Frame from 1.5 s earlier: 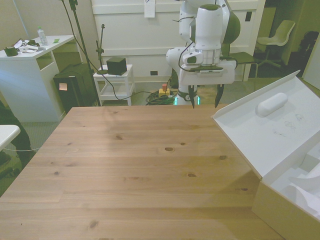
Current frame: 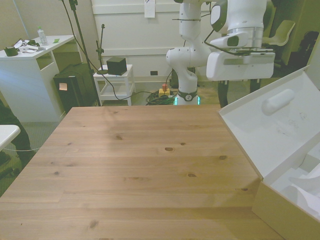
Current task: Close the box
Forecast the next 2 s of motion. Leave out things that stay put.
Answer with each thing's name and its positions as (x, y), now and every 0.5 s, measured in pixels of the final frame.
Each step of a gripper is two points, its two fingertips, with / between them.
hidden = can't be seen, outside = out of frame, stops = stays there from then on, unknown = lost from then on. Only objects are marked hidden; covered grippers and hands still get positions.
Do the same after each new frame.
cardboard box with hinged lid: (284, 154) (291, 161) (295, 173) (294, 169) (294, 196)
robot gripper: (225, 113)/(253, 112) (262, 109)/(292, 109) (266, 119)/(298, 121) (279, 101)/(306, 104) (297, 119)/(319, 121)

